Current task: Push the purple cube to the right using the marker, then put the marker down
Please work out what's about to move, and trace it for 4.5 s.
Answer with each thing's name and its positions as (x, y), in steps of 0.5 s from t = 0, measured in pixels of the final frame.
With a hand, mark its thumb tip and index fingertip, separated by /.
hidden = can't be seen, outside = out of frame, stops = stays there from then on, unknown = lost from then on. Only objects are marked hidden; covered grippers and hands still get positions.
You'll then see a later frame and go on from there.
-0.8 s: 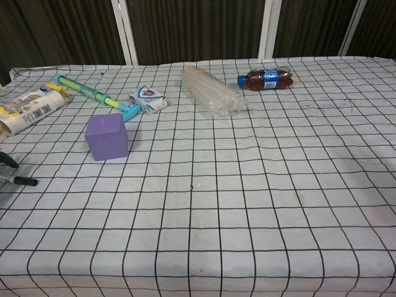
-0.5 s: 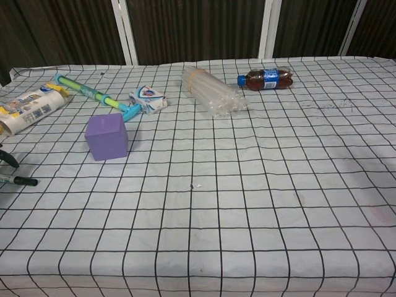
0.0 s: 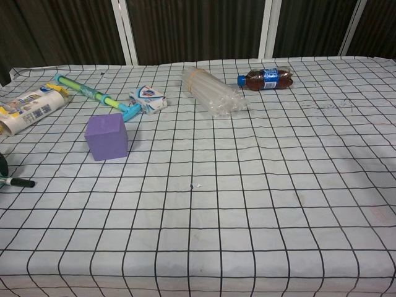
green and white marker with black cap: (1, 180) (8, 174) (17, 154) (28, 140) (55, 138) (106, 136) (149, 136) (109, 145) (88, 161) (88, 158)
purple cube: (107, 137) (107, 137) (107, 137) (107, 137) (113, 136) (156, 131) (188, 127) (193, 127) stops
left robot hand: (2, 182)/(5, 175) (6, 174)/(6, 170) (14, 155)/(14, 149) (25, 142)/(26, 136) (52, 143)/(55, 135) (102, 141)/(105, 132) (144, 142)/(146, 132) (104, 151)/(107, 140) (82, 166)/(89, 154) outside

